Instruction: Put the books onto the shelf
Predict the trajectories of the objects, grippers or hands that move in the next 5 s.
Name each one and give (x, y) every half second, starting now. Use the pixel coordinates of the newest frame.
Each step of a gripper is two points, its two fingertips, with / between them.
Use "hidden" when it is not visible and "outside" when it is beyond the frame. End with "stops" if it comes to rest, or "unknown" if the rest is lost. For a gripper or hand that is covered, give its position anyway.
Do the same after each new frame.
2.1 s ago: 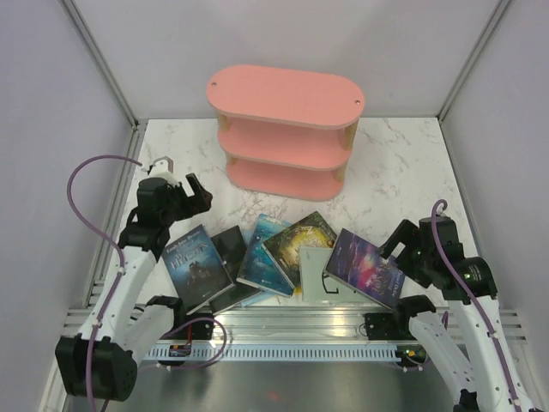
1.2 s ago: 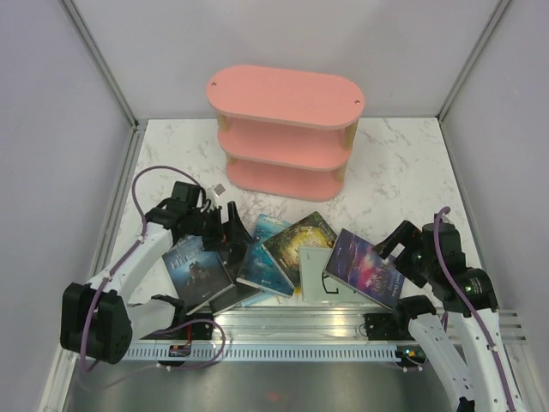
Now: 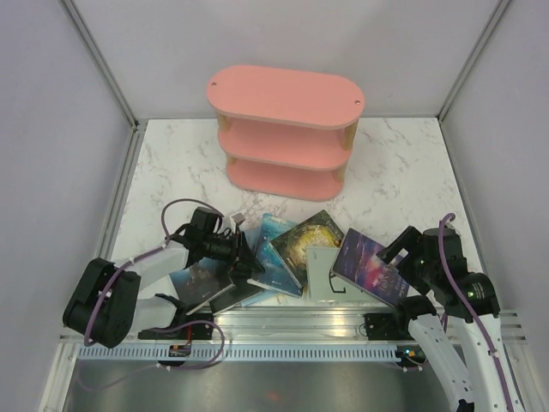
teal ocean-cover book: (276, 255) (246, 215) (250, 188) (254, 175) (256, 169) (255, 174) stops
dark blue Wuthering Heights book: (196, 269) (196, 269) (196, 269) (196, 269) (196, 269) (196, 269) (196, 269) (198, 269) (203, 271) (226, 273) (224, 279)
black book: (227, 270) (227, 270) (227, 270) (227, 270) (227, 270) (227, 270) (227, 270) (227, 270) (228, 270) (243, 274) (249, 282)
dark green and gold book: (311, 248) (317, 226) stops
robot's left gripper: (260, 272)/(263, 269) (228, 220)/(231, 217) (231, 193)/(232, 188) (238, 180)/(239, 175) (238, 174)/(239, 168) (216, 195)/(227, 175) (174, 235)/(192, 213) (150, 269)/(161, 241) (176, 266)/(189, 240) (229, 242)/(246, 221) (220, 240)/(240, 222)
robot's right gripper: (378, 253)/(401, 274) (355, 225)/(371, 241) (349, 223)/(363, 238) (349, 226)/(363, 241) (348, 225)/(364, 241) (347, 226)/(364, 241) (344, 229)/(362, 242) (342, 232)/(361, 244) (344, 229)/(366, 241) (337, 232)/(356, 247) (272, 267)/(295, 272)

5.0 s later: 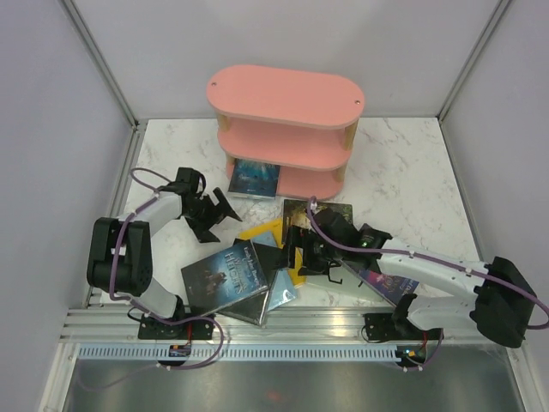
dark blue Wuthering Heights book: (224, 279) (221, 280) (220, 281) (220, 281) (236, 269) (251, 256) (265, 245) (268, 245) (268, 239) (268, 227) (267, 214)
robot's left gripper: (221, 239)/(241, 221) (218, 258)/(239, 240) (222, 261)/(241, 241) (223, 261)/(241, 242) (210, 217)/(228, 206) (240, 222)/(245, 220) (252, 231)/(254, 232) (255, 241)/(255, 242) (260, 253)/(260, 253) (264, 238)/(265, 237) (262, 224)/(263, 222)
robot's right gripper: (275, 267)/(298, 272) (242, 271)/(265, 277) (230, 283)/(253, 287) (234, 288)/(238, 289) (272, 269)/(277, 269) (285, 255)/(289, 255) (284, 243)/(287, 243) (292, 234)/(294, 235) (286, 214)/(289, 214) (299, 200)/(318, 210) (314, 205)/(330, 217)

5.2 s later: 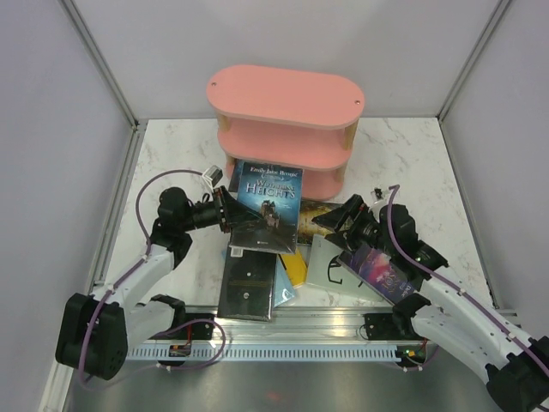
pink three-tier shelf: (285, 133) (285, 133) (285, 133) (285, 133) (285, 133) (285, 133) (285, 133) (285, 133) (285, 128) (284, 120) (283, 115)
dark blue Wuthering Heights book: (267, 208) (263, 203) (259, 206) (258, 217) (260, 220) (261, 216) (263, 213) (263, 200) (256, 181) (255, 169) (260, 160)
robot's left gripper: (262, 218)/(262, 216) (260, 214)/(259, 212) (255, 219)/(254, 216) (255, 229)/(255, 226) (257, 229)/(256, 226) (255, 223)/(254, 219) (239, 225)/(247, 209) (222, 237)/(239, 220) (220, 236)/(237, 219) (215, 239)/(233, 223) (213, 240)/(232, 226)
robot's right gripper: (314, 219)/(325, 234) (294, 222)/(303, 237) (289, 221)/(297, 237) (290, 218)/(299, 234) (279, 219)/(288, 234) (271, 227)/(271, 229) (270, 229)/(272, 232) (278, 207)/(280, 211) (259, 189)/(261, 193) (269, 177)/(271, 180) (271, 162)/(273, 168)

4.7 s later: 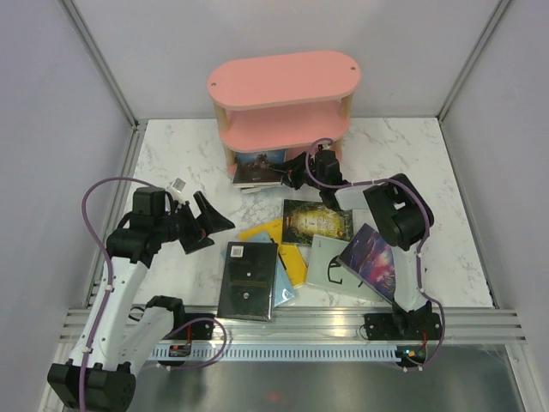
robot's left gripper: (214, 240)/(233, 225) (212, 242)/(231, 227) (212, 245)/(231, 229) (212, 249)/(232, 234) (213, 252)/(231, 237) (213, 254)/(232, 238) (214, 254)/(232, 239) (214, 257)/(233, 242) stops
robot's right gripper: (272, 168)/(273, 171) (274, 163)/(277, 173) (308, 165)/(316, 177) (309, 174)/(309, 174) (294, 175)/(294, 175) (280, 179)/(280, 179) (294, 167)/(294, 167) (299, 155)/(299, 155) (297, 150)/(297, 150) (294, 141)/(294, 141) (285, 144)/(285, 144)

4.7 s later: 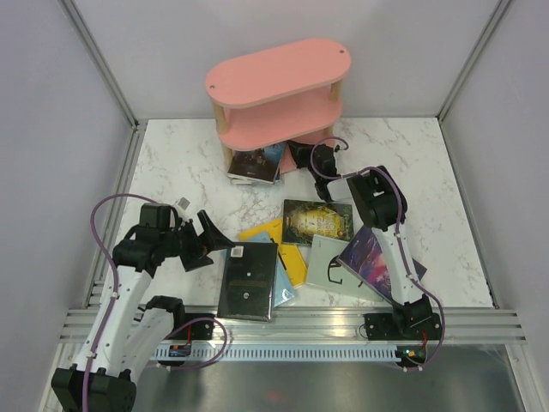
black book: (248, 281) (248, 281) (248, 281) (248, 281) (248, 281) (247, 280) (248, 273) (250, 263) (250, 250) (263, 242) (288, 226)
light blue book: (262, 272) (262, 272) (262, 272) (262, 272) (262, 272) (261, 272) (252, 269) (248, 259) (247, 253) (243, 250) (245, 247)
robot's left gripper: (213, 260)/(233, 244) (213, 259)/(232, 244) (210, 261)/(231, 246) (214, 275)/(234, 259) (217, 281)/(238, 263) (228, 288)/(245, 269) (240, 287)/(251, 267) (248, 271)/(252, 252) (247, 262)/(249, 244) (249, 269)/(251, 249) (229, 269)/(246, 250)
robot's right gripper: (289, 142)/(289, 142) (285, 144)/(285, 144) (314, 151)/(315, 158) (282, 219)/(300, 229) (272, 273)/(294, 279) (261, 278)/(282, 284) (261, 277)/(277, 284) (262, 273)/(270, 278) (261, 263)/(266, 269) (250, 253)/(252, 258) (296, 237)/(299, 239)

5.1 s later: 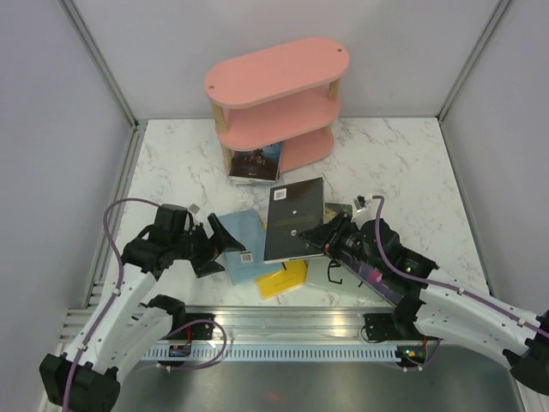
black book: (295, 220) (278, 220) (263, 214) (256, 208) (250, 202) (242, 194) (250, 173) (271, 139) (264, 125) (255, 122) (255, 123)
robot's left gripper: (225, 267)/(244, 248) (230, 250)/(247, 235) (250, 232)/(251, 225) (249, 217)/(250, 214) (241, 205)/(242, 201) (233, 200)/(234, 197) (232, 209)/(235, 199) (231, 218)/(240, 205) (230, 217)/(240, 205) (217, 215)/(227, 202) (217, 219)/(226, 205)
robot's right gripper: (299, 234)/(301, 237) (289, 231)/(292, 233) (265, 232)/(268, 234) (257, 227)/(268, 240) (270, 213)/(275, 226) (262, 207)/(265, 213) (278, 196)/(279, 199) (298, 146)/(299, 149) (285, 127)/(286, 130) (272, 124)/(273, 127) (279, 117)/(288, 137)

